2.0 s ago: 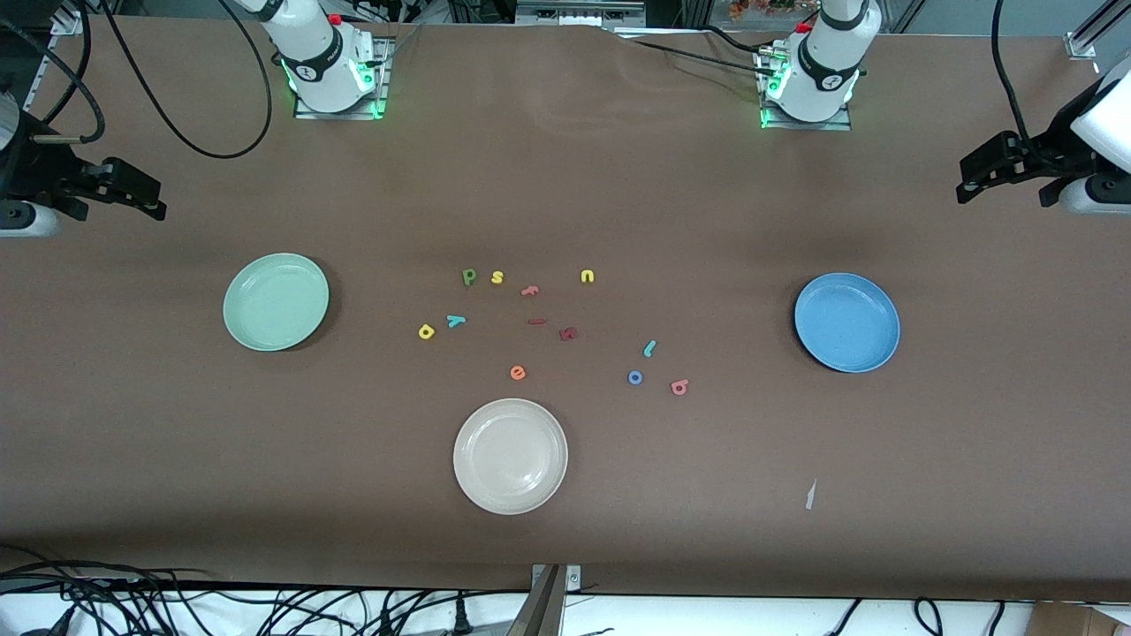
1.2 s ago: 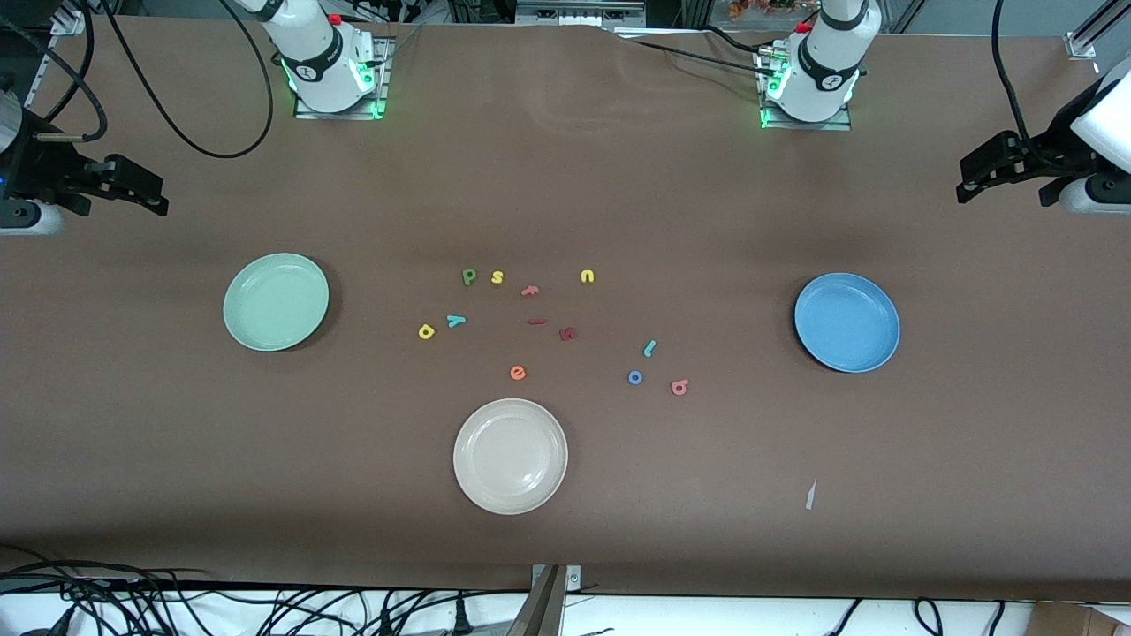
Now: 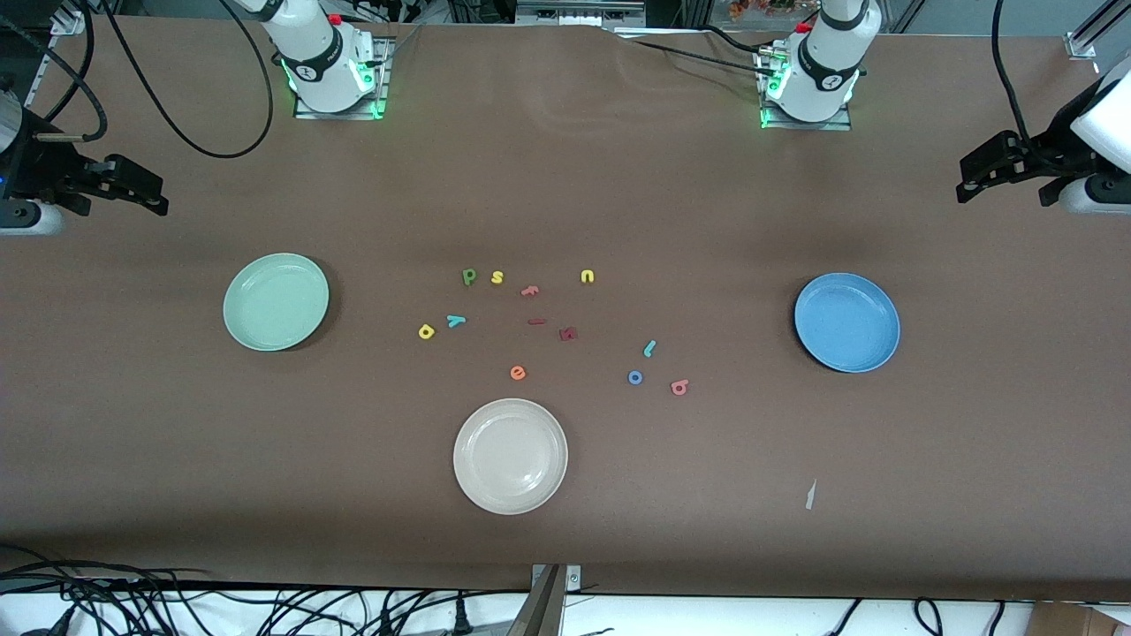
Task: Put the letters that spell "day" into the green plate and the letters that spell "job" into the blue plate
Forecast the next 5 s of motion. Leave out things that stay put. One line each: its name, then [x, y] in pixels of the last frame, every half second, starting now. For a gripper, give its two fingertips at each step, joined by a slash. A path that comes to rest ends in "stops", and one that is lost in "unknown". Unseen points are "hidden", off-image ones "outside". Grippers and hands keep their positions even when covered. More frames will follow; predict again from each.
robot's left gripper: [961, 194]/[1037, 197] [961, 194]/[1037, 197] [957, 194]/[1034, 197] [953, 194]/[1030, 197] [953, 193]/[1030, 197] [950, 181]/[1025, 185] [951, 179]/[1026, 183] [951, 179]/[1026, 183] [938, 182]/[1012, 187] [921, 186]/[993, 195] [877, 224]/[945, 235]
robot's right gripper: [93, 210]/[164, 210] [93, 210]/[164, 210] [93, 210]/[164, 209] [95, 206]/[165, 206] [96, 204]/[166, 204] [96, 204]/[166, 204] [96, 204]/[166, 204] [96, 199]/[166, 199] [124, 204]/[192, 202] [259, 273]/[317, 284] [348, 290]/[394, 314]

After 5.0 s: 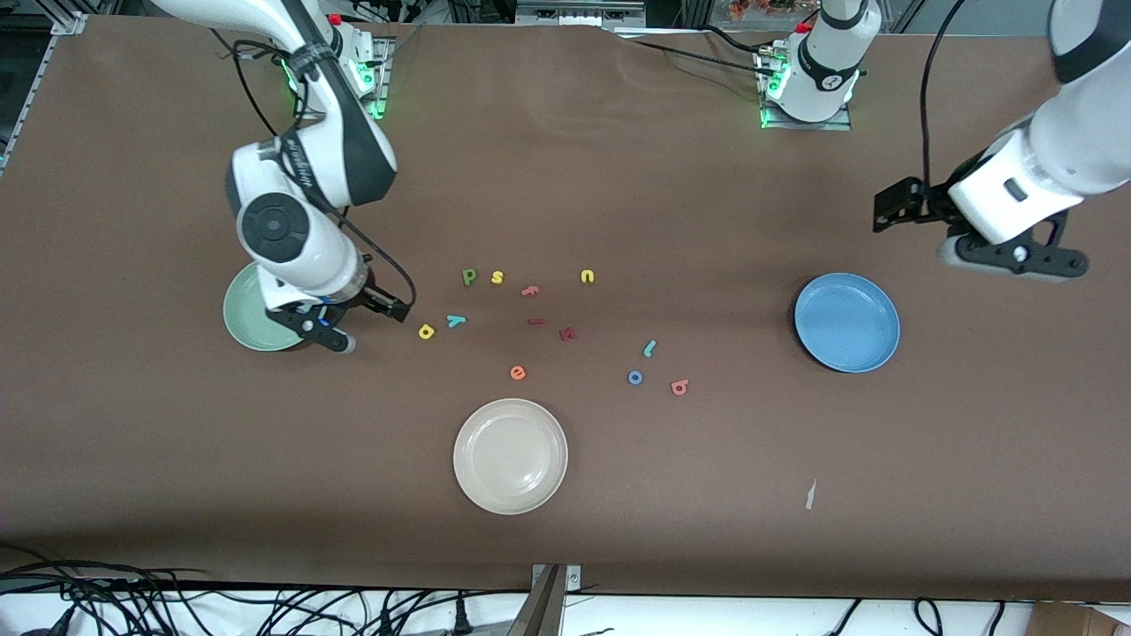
teal letter y: [456, 320] hidden [456, 320] [456, 320] [456, 320] [455, 320] [453, 321] [449, 323] hidden hidden [290, 297]
robot's left gripper: [877, 223]/[945, 234] [831, 244]/[895, 258] [757, 305]/[813, 320] [699, 338]/[750, 354] [676, 364]/[723, 379] [657, 366]/[701, 382] [659, 372]/[702, 388] [659, 377]/[701, 394] [671, 388]/[690, 397] [676, 393]/[691, 400] [746, 384]/[762, 390]
robot's right gripper: [348, 290]/[394, 314] [414, 288]/[447, 320] [440, 294]/[462, 324] [444, 299]/[463, 327] [446, 304]/[462, 326] [447, 306]/[461, 325] [447, 307]/[460, 324] [453, 315]/[457, 320] [430, 315]/[435, 320] [333, 307]/[339, 312] [283, 294]/[290, 296]

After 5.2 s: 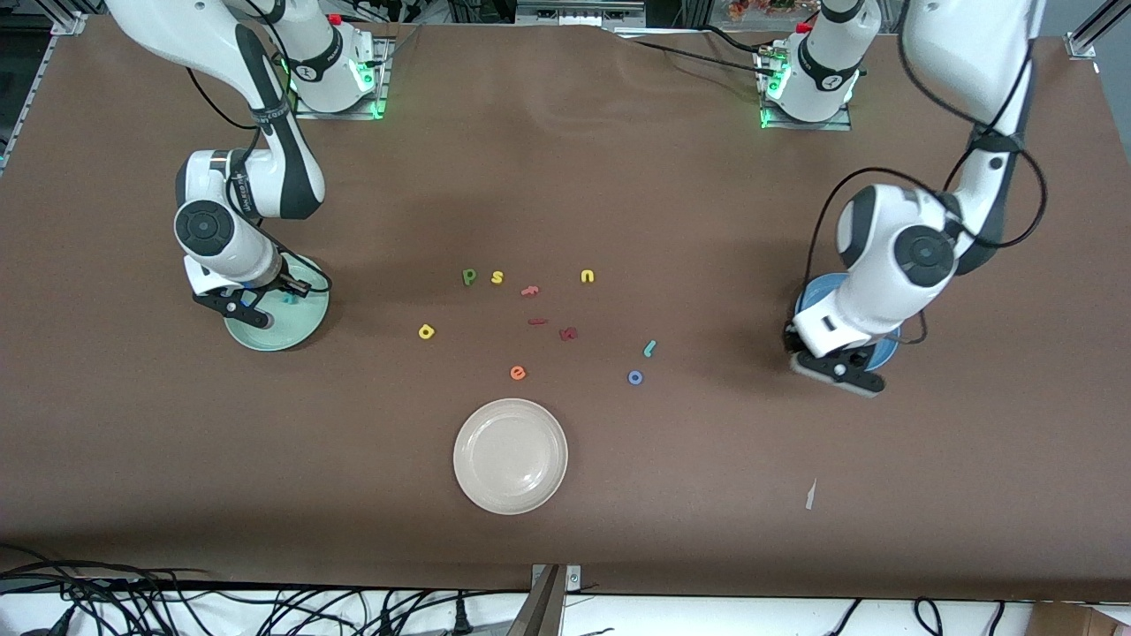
yellow letter a: [426, 330] [426, 330] [426, 330] hidden [426, 330] [425, 331] hidden hidden hidden hidden [269, 279]
teal letter j: [649, 348] [649, 348] [649, 348] [649, 348] [649, 348] hidden hidden hidden hidden hidden [859, 330]
robot's left gripper: [795, 359]/[812, 365] [836, 313]/[851, 319] [807, 310]/[844, 325] [727, 308]/[762, 325] [640, 306]/[677, 328] [633, 331]/[669, 353] [630, 338]/[659, 356] [637, 344]/[645, 349] [665, 365]/[673, 369] [780, 354]/[788, 357] [857, 321]/[865, 324]
robot's right gripper: [280, 286]/[291, 291] [288, 284]/[329, 300] [346, 300]/[390, 318] [393, 315]/[431, 336] [410, 319]/[440, 337] [413, 322]/[436, 336] [418, 329]/[429, 336] [336, 306]/[348, 311] [265, 272]/[278, 275] [252, 271]/[282, 279] [330, 277]/[372, 292]

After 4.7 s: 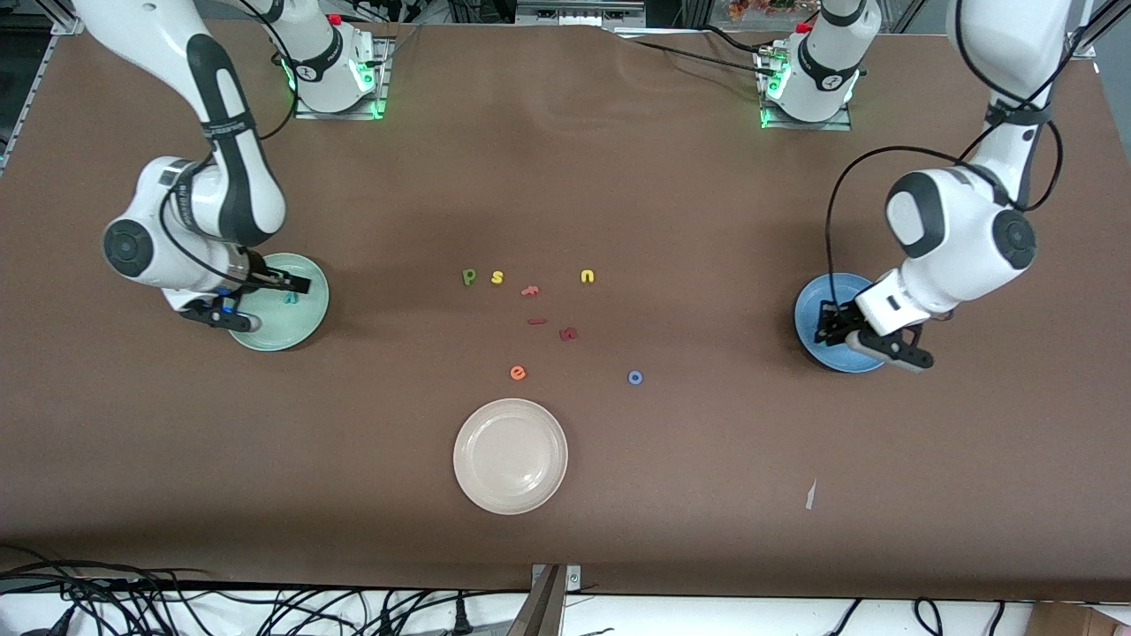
green letter d: [468, 276] [468, 276] hidden [468, 276] [466, 276] hidden hidden hidden [272, 311] stops
robot's left gripper: [816, 339]/[825, 342] [866, 319]/[875, 323] [811, 315]/[838, 330] [706, 344]/[738, 363] [634, 348]/[666, 365] [623, 350]/[655, 366] [625, 355]/[656, 369] [617, 363]/[649, 378] [618, 367]/[649, 381] [622, 372]/[646, 383] [627, 376]/[640, 381]
robot's right gripper: [263, 276]/[304, 286] [364, 271]/[404, 291] [429, 255]/[463, 281] [447, 255]/[476, 279] [456, 267]/[471, 280] [450, 275]/[460, 284] [361, 285]/[374, 291] [256, 303]/[271, 306] [249, 303]/[266, 306] [239, 304]/[289, 310] [229, 280]/[288, 281]

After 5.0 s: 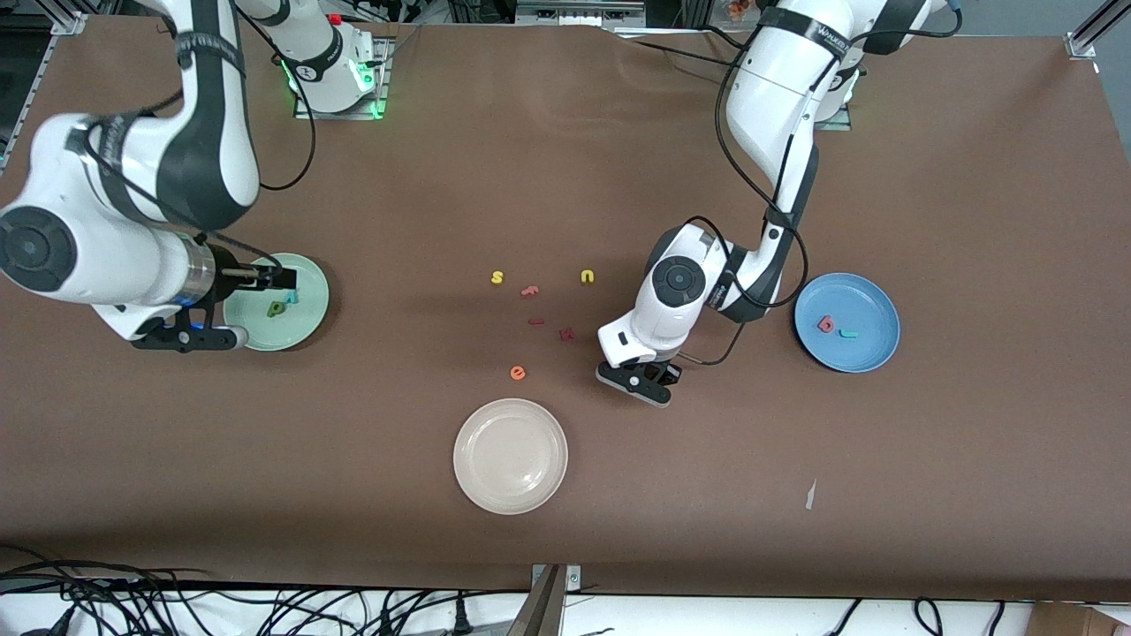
robot's left gripper: [627, 376]/[640, 381] [678, 379]/[692, 384] [791, 330]/[806, 334] [841, 294]/[858, 298] [834, 290]/[875, 300] [860, 293]/[913, 305] [934, 223]/[1000, 238] [960, 191]/[1036, 210] [940, 201]/[1015, 221] [943, 200]/[1017, 220] [953, 201]/[1027, 220]
robot's right gripper: [230, 280]/[288, 281] [175, 242]/[241, 240] [125, 231]/[201, 224] [118, 211]/[188, 206] [102, 215]/[172, 212] [117, 220]/[186, 216] [111, 220]/[181, 216] stops

